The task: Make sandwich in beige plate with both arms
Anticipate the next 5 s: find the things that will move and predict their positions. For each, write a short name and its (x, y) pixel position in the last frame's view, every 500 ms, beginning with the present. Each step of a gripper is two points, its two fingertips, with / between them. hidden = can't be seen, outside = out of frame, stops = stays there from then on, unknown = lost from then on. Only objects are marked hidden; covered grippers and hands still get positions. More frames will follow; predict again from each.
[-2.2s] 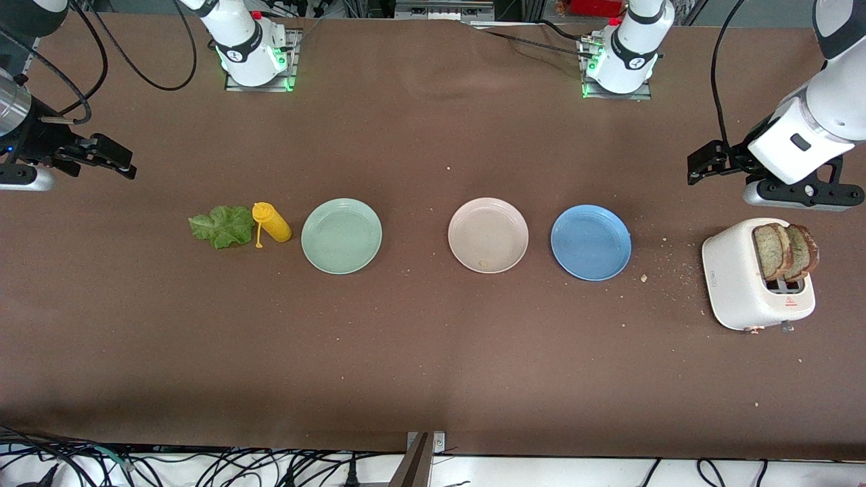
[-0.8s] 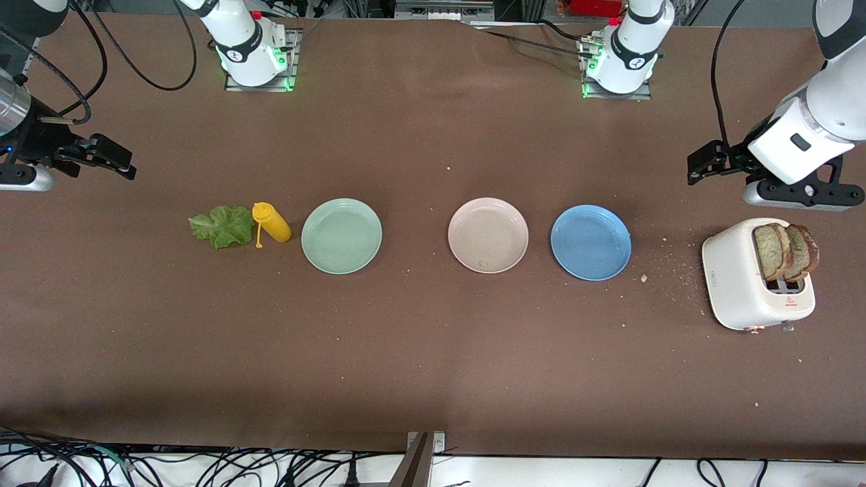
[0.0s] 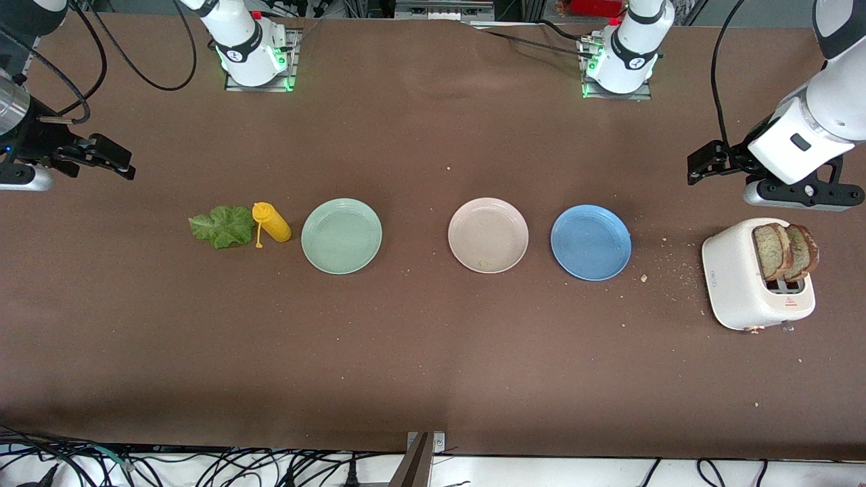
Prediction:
robot's left gripper: (692, 178)/(745, 183) (692, 178)/(745, 183) (692, 178)/(745, 183) (692, 178)/(745, 183) (692, 178)/(745, 183) (692, 178)/(746, 183) (692, 178)/(746, 183) (697, 182)/(750, 185) (719, 194)/(770, 193) (768, 218)/(822, 214) (761, 244)/(813, 243)

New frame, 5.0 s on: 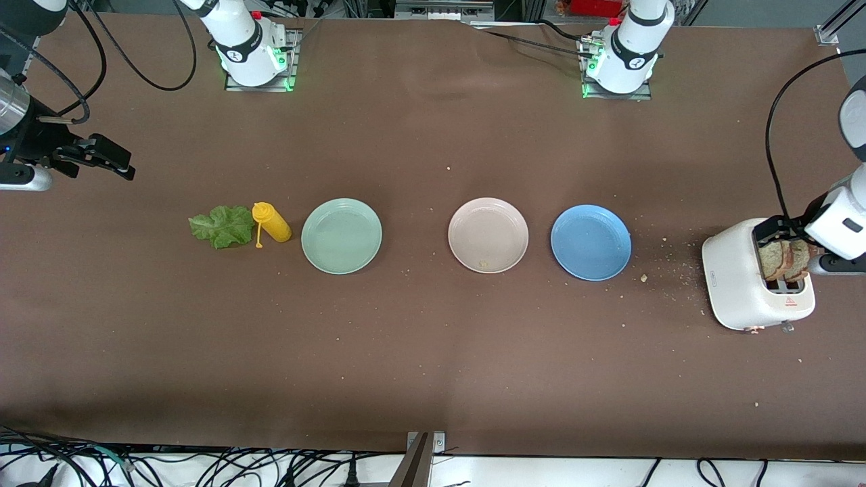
bread slice: (770, 253) (770, 253) (770, 253) (770, 253) (784, 251) (768, 249) (708, 242) (619, 223) (563, 212) (531, 217) (500, 223)
robot's left gripper: (762, 241)/(815, 241) (765, 255)/(812, 255) (761, 250)/(787, 250) (771, 249)/(777, 249) (797, 241)/(801, 241) (798, 233)/(803, 233) (720, 227)/(725, 228) (625, 210)/(629, 211) (563, 209)/(566, 210) (530, 224)/(532, 225) (509, 229)/(511, 230)

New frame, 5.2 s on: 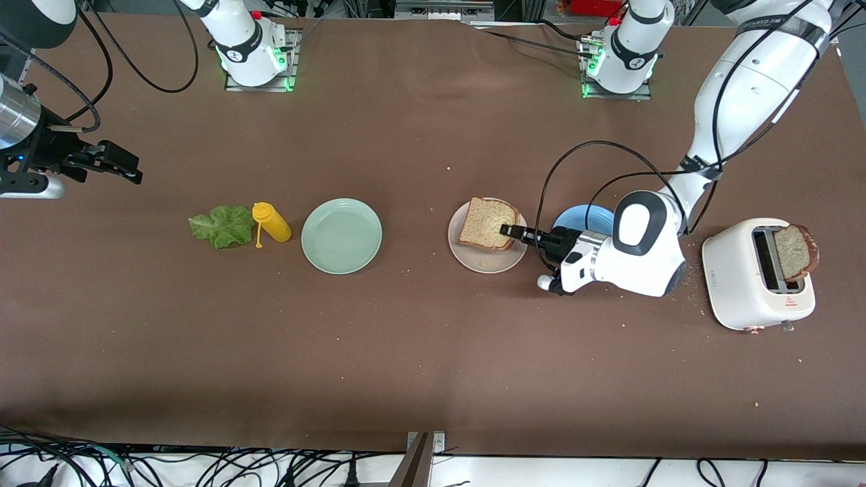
robot's left gripper: (502, 228)/(504, 229) (499, 232)/(501, 232) (495, 230)/(508, 236) (507, 232)/(530, 245) (521, 234)/(548, 251) (565, 231)/(601, 249) (643, 236)/(690, 250) (703, 218)/(759, 229) (705, 216)/(761, 228) (712, 215)/(769, 225) (710, 199)/(766, 206)
robot's right gripper: (86, 177)/(137, 179) (90, 184)/(141, 176) (92, 194)/(140, 172) (90, 198)/(133, 170) (95, 203)/(133, 171) (110, 212)/(140, 177) (140, 225)/(157, 186) (168, 236)/(174, 196) (209, 243)/(206, 204) (226, 249)/(221, 210) (246, 253)/(245, 217)

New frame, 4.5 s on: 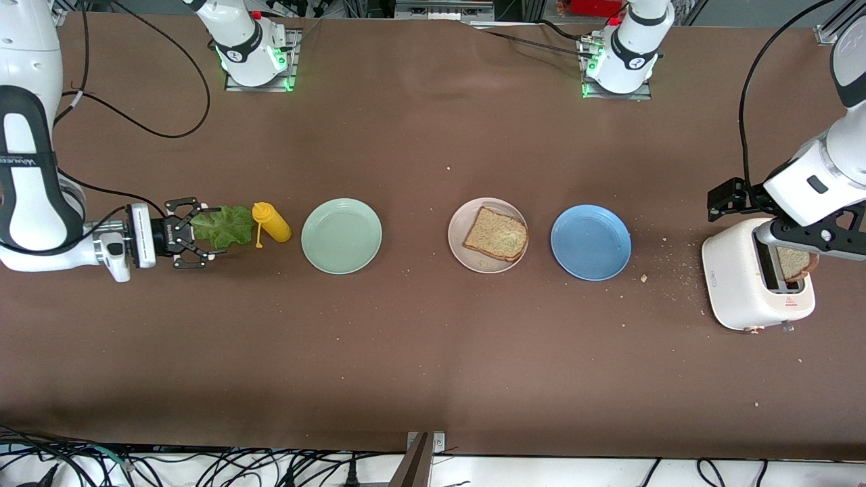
yellow mustard bottle: (272, 222) (272, 222) (272, 222) (274, 222) (279, 224) (303, 225) (332, 226) (361, 227) (386, 209) (414, 202) (432, 207)
robot's left gripper: (712, 215)/(769, 225) (710, 198)/(766, 205) (720, 182)/(775, 188) (722, 180)/(779, 185) stops
robot's right gripper: (227, 249)/(222, 211) (246, 253)/(245, 217) (259, 248)/(259, 213) (275, 245)/(274, 210) (287, 231)/(286, 216) (283, 234)/(283, 229) (306, 234)/(306, 232) (350, 220)/(351, 219) (392, 204)/(392, 202) (417, 206)/(418, 205) (435, 213)/(435, 211)

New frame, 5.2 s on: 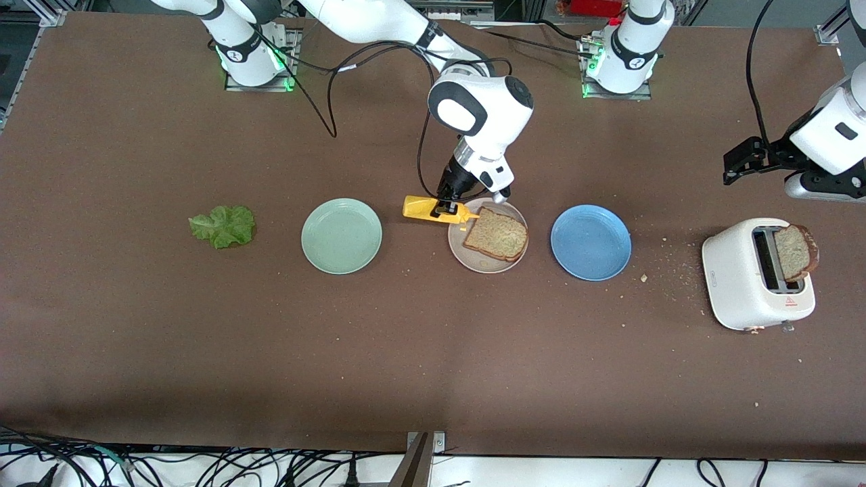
yellow mustard bottle: (436, 210) (431, 220) (436, 216) (442, 207) (440, 215) (435, 231) (420, 249) (405, 270) (362, 269) (307, 248) (276, 231)
robot's right gripper: (433, 216)/(433, 215) (428, 227)/(428, 226) (433, 223)/(433, 222) (440, 212)/(440, 211) (436, 220)/(436, 219) (432, 238)/(432, 237) (421, 254)/(421, 253) (405, 262)/(406, 261) (362, 263)/(362, 262) (311, 242)/(311, 241) (273, 229)/(273, 227)

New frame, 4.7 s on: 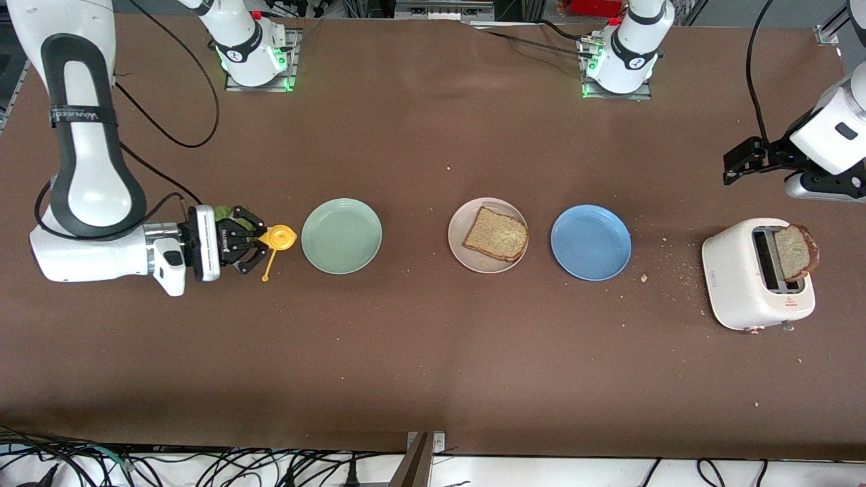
yellow mustard bottle: (279, 238) (273, 225) (274, 218) stops
robot's right gripper: (286, 237)/(286, 235) (281, 223)/(280, 221) (284, 216)/(284, 214) (283, 213)/(282, 212) (283, 221)/(281, 214) (275, 240)/(270, 208) (242, 251)/(234, 214) (184, 254)/(192, 218) (162, 259)/(192, 236) (178, 251)/(215, 244) (198, 232)/(233, 229)

